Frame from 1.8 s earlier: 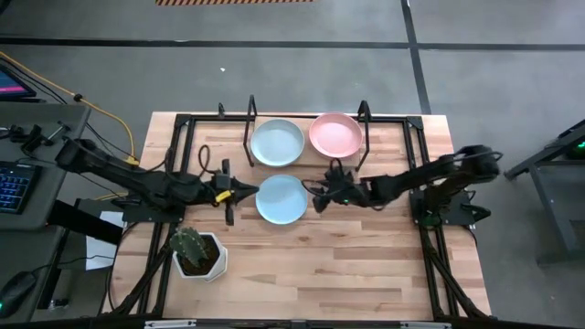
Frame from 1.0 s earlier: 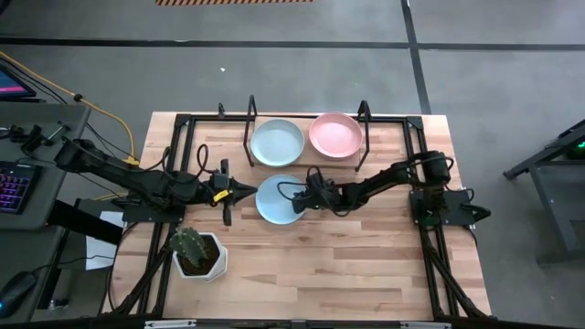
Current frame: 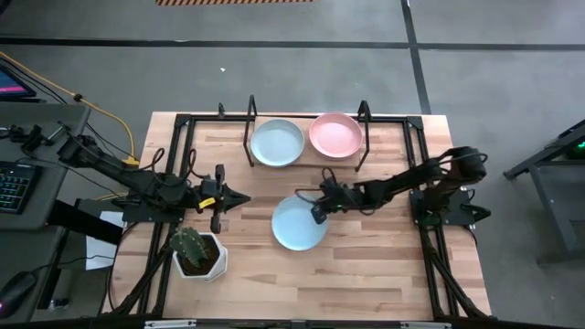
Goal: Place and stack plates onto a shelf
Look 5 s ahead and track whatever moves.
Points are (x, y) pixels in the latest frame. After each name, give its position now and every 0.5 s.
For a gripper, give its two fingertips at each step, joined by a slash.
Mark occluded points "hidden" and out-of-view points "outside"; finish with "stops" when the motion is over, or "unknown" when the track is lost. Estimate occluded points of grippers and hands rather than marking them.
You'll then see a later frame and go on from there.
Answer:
light blue plate: (299, 222) (293, 182) (288, 142) (282, 137) (276, 140) stops
robot's left gripper: (251, 198)/(251, 198) (250, 196)/(250, 196) (250, 196)/(250, 196) (250, 196)/(250, 196) (250, 196)/(250, 196) (250, 196)/(250, 196) (250, 195)/(250, 195) (254, 183)/(254, 183) (250, 182)/(250, 182) (237, 189)/(237, 189) (235, 188)/(235, 188)
robot's right gripper: (313, 204)/(313, 204) (301, 172)/(301, 172) (308, 122)/(308, 122) (299, 124)/(299, 124) (296, 125)/(298, 124) (298, 132)/(306, 126) (313, 171)/(319, 163) (320, 177)/(325, 166) (323, 178)/(327, 168) (323, 178)/(328, 168) (327, 183)/(332, 173)

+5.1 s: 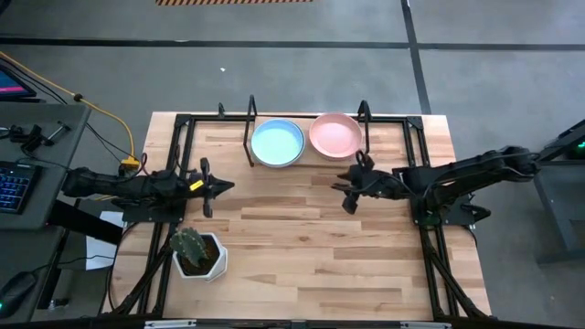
robot's right gripper: (332, 184)/(336, 177) (352, 184)/(352, 184) (353, 186)/(353, 186) (361, 185)/(361, 185) (361, 189)/(361, 189) (361, 193)/(361, 193) (362, 192)/(362, 192) (370, 184)/(370, 184) stops

